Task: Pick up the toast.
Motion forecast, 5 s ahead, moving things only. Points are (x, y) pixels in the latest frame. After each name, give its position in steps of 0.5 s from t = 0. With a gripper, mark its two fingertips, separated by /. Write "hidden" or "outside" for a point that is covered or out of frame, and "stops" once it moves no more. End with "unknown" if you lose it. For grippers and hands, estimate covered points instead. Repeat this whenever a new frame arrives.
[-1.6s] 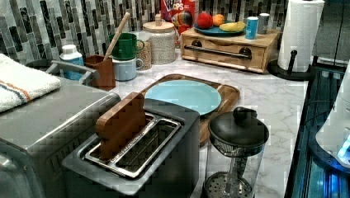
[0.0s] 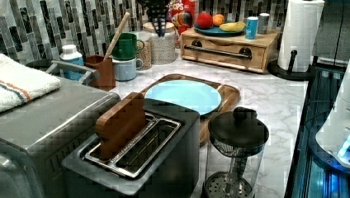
brown toast slice: (122, 133) (122, 133) (122, 133) (122, 133) (122, 133) (122, 133) (121, 133) (120, 131) (121, 125) (98, 83) (90, 33)
black gripper with blue fingers: (159, 37)/(164, 36) (136, 39)/(164, 38) (119, 37)/(169, 37) (103, 38)/(155, 41) (94, 62)/(139, 69) (93, 91)/(135, 101) (109, 106)/(135, 114) (124, 114)/(135, 119) (126, 108)/(137, 113) (106, 65)/(116, 69) outside

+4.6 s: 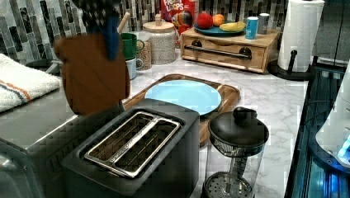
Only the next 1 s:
brown toast slice: (94, 74) (89, 22) (108, 2)

